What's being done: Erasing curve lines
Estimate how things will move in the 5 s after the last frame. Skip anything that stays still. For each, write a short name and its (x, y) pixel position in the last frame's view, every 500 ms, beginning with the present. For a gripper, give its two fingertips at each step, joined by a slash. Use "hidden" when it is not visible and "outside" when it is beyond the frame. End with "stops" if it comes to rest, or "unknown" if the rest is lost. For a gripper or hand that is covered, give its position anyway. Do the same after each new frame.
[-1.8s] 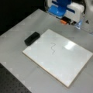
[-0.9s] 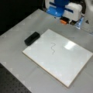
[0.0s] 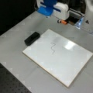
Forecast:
gripper: (48, 17)/(58, 22) (42, 17)/(51, 22) (38, 17)/(48, 22) (33, 16)/(42, 21) (28, 19)/(37, 24) (26, 22)/(35, 27) (26, 23)/(34, 28) (26, 27)/(34, 32) (26, 29)/(34, 34) (27, 29)/(35, 34) (28, 30)/(36, 34)

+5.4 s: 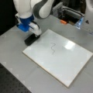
gripper: (29, 31)/(36, 36) (28, 32)/(35, 36) (28, 33)/(35, 38) (29, 35)/(36, 39) (28, 35)/(35, 40) (28, 36)/(35, 41) (28, 37)/(35, 41) (28, 37)/(35, 41) (29, 37)/(35, 41) (30, 38)/(34, 40) (29, 36)/(33, 39)

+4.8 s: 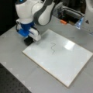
black whiteboard eraser: (32, 39) (33, 34) (35, 31) (41, 29) (45, 29) (48, 31) (50, 35) (51, 36) (51, 36) (51, 38) (52, 40)
gripper: (30, 37)/(34, 40) (31, 32)/(35, 35) (33, 28)/(36, 32) (39, 26)/(42, 30) (44, 27)/(47, 31) (46, 28)/(48, 33) (49, 33)/(50, 37) (50, 34)/(51, 38) (49, 34)/(51, 38) (50, 36)/(52, 39) (51, 39)/(53, 42)

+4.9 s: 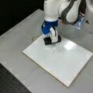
black whiteboard eraser: (52, 40) (52, 42) (52, 44) (53, 47) (55, 50) (56, 55) (57, 57) (59, 44) (56, 35) (49, 30) (44, 29)
gripper: (51, 38)/(53, 42) (50, 40)/(52, 44) (50, 42)/(52, 46) (52, 45)/(54, 48) (54, 48)/(56, 51) (55, 53)/(57, 57) (55, 55)/(57, 59) (59, 41)/(60, 45) (54, 33)/(57, 38) (47, 28)/(51, 32) (42, 27)/(47, 30)

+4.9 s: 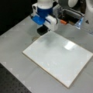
black whiteboard eraser: (45, 29) (39, 29) (34, 31) (34, 32) (33, 34) (32, 35) (32, 36) (32, 36) (32, 37) (33, 38) (34, 38)
gripper: (43, 27)/(48, 30) (37, 28)/(42, 31) (32, 29)/(37, 32) (30, 32)/(35, 35) (30, 33)/(35, 35) (30, 34)/(35, 37) (30, 35)/(34, 38) (30, 36)/(34, 39) (30, 37)/(35, 39) (31, 37)/(35, 39) (31, 37)/(35, 40)

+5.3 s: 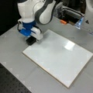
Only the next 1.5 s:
gripper: (30, 37)/(37, 41) (30, 35)/(37, 39) (34, 28)/(40, 34) (37, 29)/(44, 35)

